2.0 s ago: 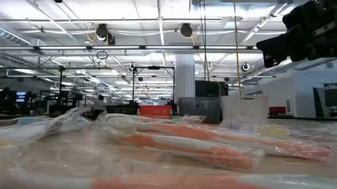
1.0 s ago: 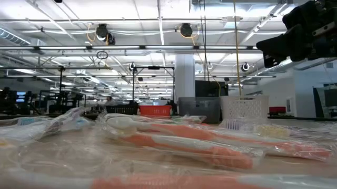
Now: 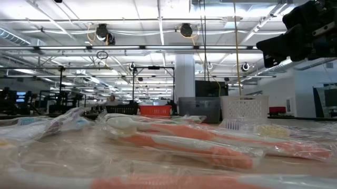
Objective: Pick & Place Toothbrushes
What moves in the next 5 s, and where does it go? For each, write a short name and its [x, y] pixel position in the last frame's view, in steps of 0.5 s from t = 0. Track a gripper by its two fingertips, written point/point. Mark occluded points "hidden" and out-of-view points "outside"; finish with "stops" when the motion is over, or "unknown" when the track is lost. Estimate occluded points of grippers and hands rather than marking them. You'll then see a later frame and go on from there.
wrapped purple and white toothbrush: [287, 124] [287, 124] [287, 124] [287, 124] [287, 124] [287, 124] [285, 123] [283, 122] [249, 92] [211, 54] [199, 30]
robot's left gripper: outside outside outside outside outside outside outside outside outside outside [156, 14]/[156, 12]
robot's right gripper: [258, 53]/[258, 53] [258, 50]/[258, 50] [257, 52]/[257, 52] [250, 65]/[249, 67] [256, 93]/[253, 98] [266, 110]/[263, 115] [272, 129]/[269, 131] [270, 126]/[270, 127] [225, 82]/[225, 82] [194, 36]/[194, 36] [192, 18]/[192, 18]

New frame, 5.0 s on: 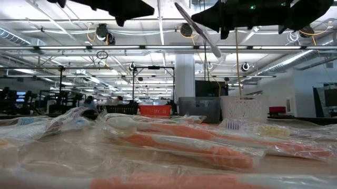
wrapped purple and white toothbrush: [199, 30] [199, 29] [198, 26] [198, 26] [199, 26] [200, 27] [190, 35] [166, 47] [142, 59] [130, 72] [128, 89]
robot's left gripper: [156, 14]/[156, 12] [171, 25]/[176, 14] [184, 30]/[189, 16] [204, 33]/[211, 19] [205, 30]/[210, 19] [207, 26]/[207, 25] [204, 34]/[204, 34] [168, 38]/[169, 38] [143, 60]/[144, 60] [133, 76]/[134, 76] [130, 93]/[131, 93]
robot's right gripper: [192, 18]/[192, 18] [192, 18]/[192, 18] [192, 14]/[192, 14] [192, 14]/[192, 14] [192, 15]/[192, 15] [192, 15]/[192, 15] [192, 18]/[193, 19] [194, 24]/[196, 29] [195, 35]/[197, 40] stops

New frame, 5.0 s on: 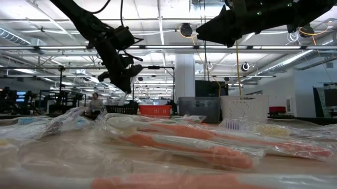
wrapped purple and white toothbrush: [128, 89] [124, 94] [122, 95] [122, 97] [121, 110] hidden hidden hidden hidden hidden hidden
robot's left gripper: [130, 93]/[131, 93] [123, 98]/[125, 98] [121, 99]/[124, 99] [120, 99]/[124, 99] [120, 99]/[124, 98] [129, 99]/[133, 98] [134, 99]/[137, 98] [129, 105]/[139, 101] [125, 108]/[138, 105] [121, 129]/[134, 128] [126, 124]/[126, 124]
robot's right gripper: [196, 32]/[197, 38] [196, 33]/[197, 38] [196, 34]/[198, 39] [196, 34]/[198, 39] [196, 34]/[198, 39] [196, 34]/[198, 40] [196, 35]/[198, 40] [197, 38]/[199, 43] [198, 40]/[199, 44] stops

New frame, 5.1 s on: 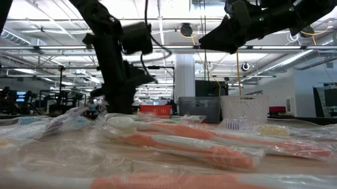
wrapped purple and white toothbrush: [126, 116] [174, 44] [182, 25] [182, 23] [182, 22] [183, 27] [186, 38] [184, 40] [177, 33] [171, 36] [170, 35]
robot's left gripper: [130, 117]/[130, 117] [177, 43]/[178, 43] [184, 27]/[185, 26] [185, 23]/[186, 22] [185, 23]/[186, 22] [183, 27]/[185, 23] [177, 36]/[185, 29] [171, 45]/[179, 40] [170, 45]/[178, 41] [167, 49]/[176, 45] [172, 47]/[172, 47]
robot's right gripper: [199, 43]/[200, 48] [197, 32]/[198, 39] [196, 15]/[196, 24] [195, 1]/[194, 12] [177, 10]/[178, 12] [178, 13]/[178, 14] [182, 31]/[183, 32] [176, 38]/[176, 38] [168, 31]/[168, 31] [161, 29]/[162, 29] [161, 29]/[161, 29]

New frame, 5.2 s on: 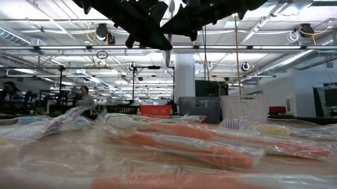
wrapped purple and white toothbrush: [170, 34] [166, 38] [142, 45] [132, 65] [130, 86] [128, 96] [127, 99] [126, 104] [125, 107] stops
robot's left gripper: [171, 49]/[171, 49] [165, 54]/[166, 54] [140, 56]/[141, 56] [130, 75]/[130, 75] [126, 97]/[126, 97] [124, 106]/[124, 106] [119, 109]/[120, 109] [118, 108]/[124, 108] [120, 100]/[128, 99] [133, 84]/[138, 81] [140, 78]/[145, 75]
robot's right gripper: [161, 29]/[162, 31] [162, 31]/[164, 36] [165, 39]/[168, 44] [167, 43]/[169, 49] [167, 42]/[168, 48] [167, 43]/[169, 49] [167, 44]/[169, 49] [168, 44]/[169, 49] [168, 45]/[169, 50] [179, 57]/[178, 61] [191, 88]/[188, 86]

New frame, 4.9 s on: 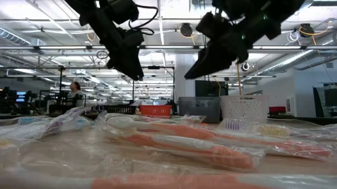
wrapped green and white toothbrush: [166, 119] [166, 120] [165, 119] [163, 104] [170, 70] [182, 42] [187, 29] [185, 24] [184, 24] [182, 32] [180, 40]
robot's left gripper: [139, 80]/[143, 77] [144, 74]/[149, 71] [144, 74]/[148, 71] [144, 74]/[148, 71] [152, 67]/[157, 63] [167, 48]/[171, 43] [170, 42]/[174, 36] [180, 11]/[183, 3] [181, 8]/[181, 8] [180, 11]/[180, 11] [173, 30]/[173, 30]
robot's right gripper: [188, 81]/[186, 80] [190, 117]/[186, 112] [188, 124]/[187, 121] [187, 114]/[187, 114] [193, 77]/[193, 77] [196, 48]/[196, 48] [204, 38]/[204, 38] [194, 36]/[194, 36] [193, 32]/[193, 32] [193, 33]/[194, 33] [192, 31]/[195, 35]

